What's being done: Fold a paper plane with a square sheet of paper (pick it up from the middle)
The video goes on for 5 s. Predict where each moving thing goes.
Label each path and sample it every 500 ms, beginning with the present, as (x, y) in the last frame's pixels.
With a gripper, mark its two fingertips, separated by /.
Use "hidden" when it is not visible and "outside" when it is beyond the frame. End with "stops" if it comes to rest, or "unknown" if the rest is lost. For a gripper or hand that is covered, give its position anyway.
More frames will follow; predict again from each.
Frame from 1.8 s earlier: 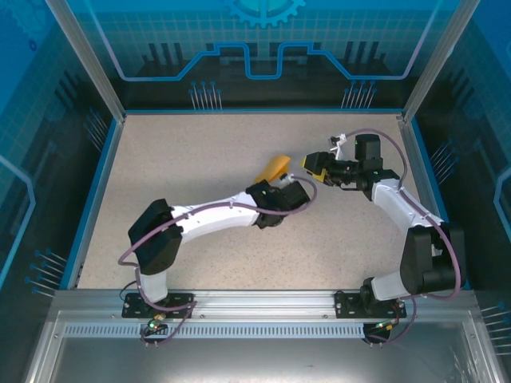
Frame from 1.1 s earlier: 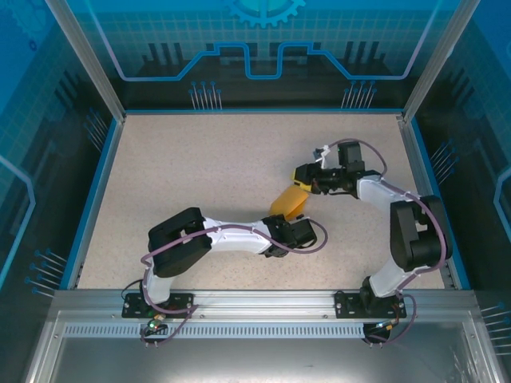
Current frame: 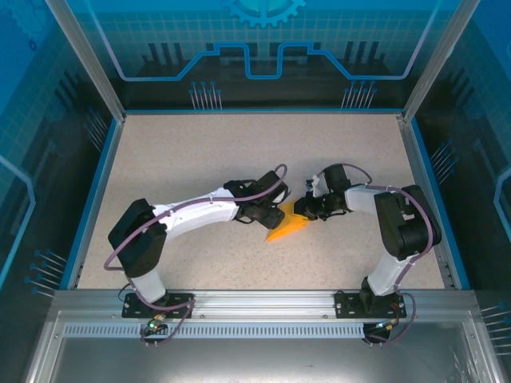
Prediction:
robot's left gripper: (265, 211)/(276, 219) (275, 229)/(278, 231) (279, 236)/(281, 237) (281, 236)/(283, 237) (281, 236)/(283, 237) (272, 223)/(278, 225) (272, 224)/(280, 224) (274, 222)/(283, 221) (278, 219)/(283, 219) (280, 217)/(282, 217) (275, 224)/(280, 225)
robot's right gripper: (292, 213)/(293, 214) (293, 215)/(293, 215) (294, 212)/(295, 212) (294, 222)/(295, 222) (293, 228)/(294, 228) stops

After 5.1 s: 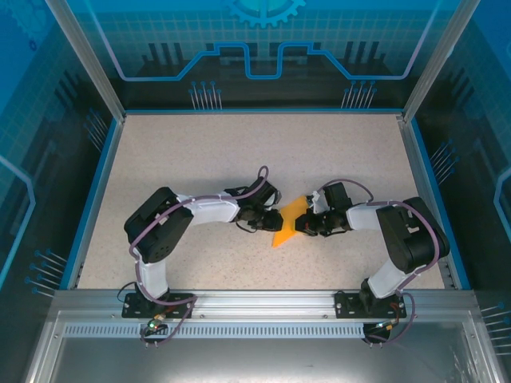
robot's left gripper: (274, 227)/(279, 228) (277, 229)/(278, 229) (279, 229)/(279, 229) (277, 229)/(277, 229) (279, 229)/(279, 229) (284, 229)/(284, 229) (284, 231)/(285, 232) (287, 232)/(288, 233) (291, 235)/(292, 236) stops

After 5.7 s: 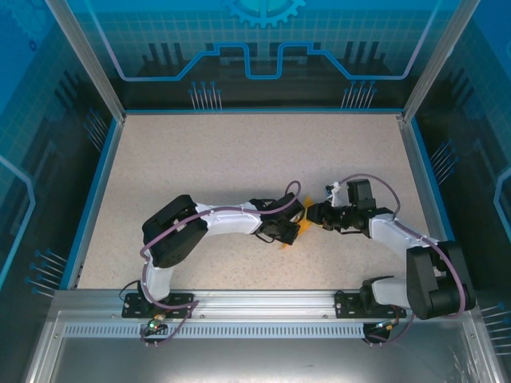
robot's left gripper: (289, 236)/(291, 237) (289, 236)/(290, 236) (289, 236)/(291, 237) (285, 236)/(291, 239) (276, 244)/(282, 247) (273, 246)/(278, 249) (272, 241)/(279, 246) (274, 242)/(279, 246) (275, 244)/(277, 246) (275, 248)/(277, 250) (276, 250)/(276, 251)
robot's right gripper: (304, 216)/(308, 218) (300, 219)/(304, 222) (297, 222)/(298, 223) (300, 227)/(300, 227) (300, 229)/(300, 229) stops

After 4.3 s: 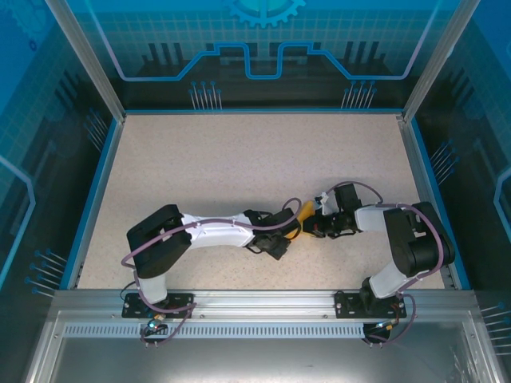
robot's left gripper: (276, 246)/(278, 247) (276, 250)/(277, 252) (274, 249)/(277, 251) (275, 248)/(280, 253) (287, 241)/(288, 242) (286, 246)/(287, 246) (290, 236)/(291, 236) (288, 239)/(289, 240) (286, 243)/(287, 243) (289, 243)/(290, 243) (291, 242)/(291, 242)
robot's right gripper: (300, 230)/(300, 230) (301, 230)/(301, 230) (302, 232)/(302, 232) (305, 229)/(305, 229) (305, 229)/(305, 229) (305, 229)/(305, 229) (305, 229)/(305, 229) (305, 229)/(305, 229) (305, 229)/(305, 229) (308, 224)/(311, 225) (305, 217)/(309, 218)

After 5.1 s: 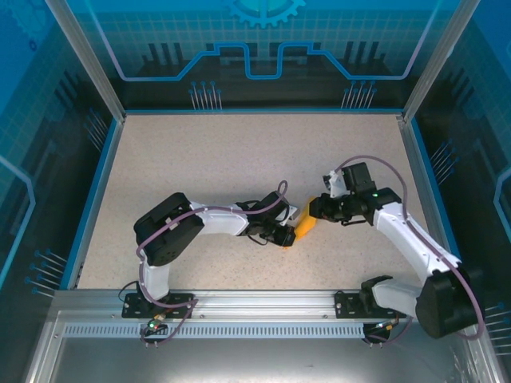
robot's left gripper: (291, 242)/(292, 242) (291, 242)/(292, 242) (291, 242)/(292, 242) (291, 242)/(291, 243) (291, 242)/(291, 242) (290, 240)/(290, 240) (286, 240)/(286, 240) (282, 243)/(282, 243) (282, 243)/(282, 243) (282, 243)/(282, 243) (277, 246)/(277, 246)
robot's right gripper: (309, 212)/(313, 213) (301, 220)/(303, 221) (297, 223)/(298, 224) (297, 224)/(299, 224) (303, 214)/(304, 215) (302, 209)/(304, 210) (305, 197)/(306, 198) (306, 193)/(307, 193) (302, 206)/(304, 207) (288, 223)/(289, 224) (286, 223)/(287, 223)

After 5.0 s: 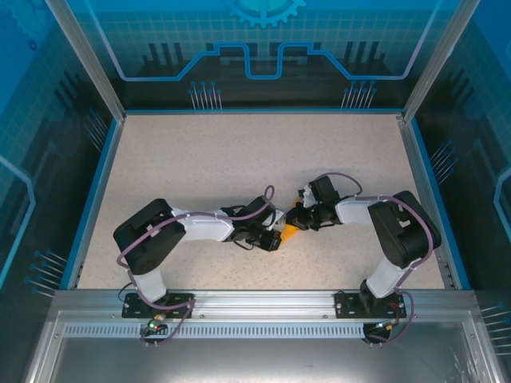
robot's left gripper: (277, 246)/(277, 246) (273, 250)/(273, 250) (275, 247)/(275, 247) (279, 249)/(279, 249) (279, 248)/(279, 248) (283, 228)/(290, 231) (285, 226)/(294, 230) (284, 225)/(290, 228) (285, 226)/(285, 226) stops
robot's right gripper: (286, 223)/(287, 223) (286, 223)/(286, 223) (285, 222)/(286, 223) (285, 222)/(285, 222) (288, 220)/(291, 221) (306, 209)/(313, 212) (307, 223)/(314, 227) (305, 222)/(313, 227) (300, 222)/(308, 227) (289, 225)/(296, 230) (288, 225)/(293, 228)

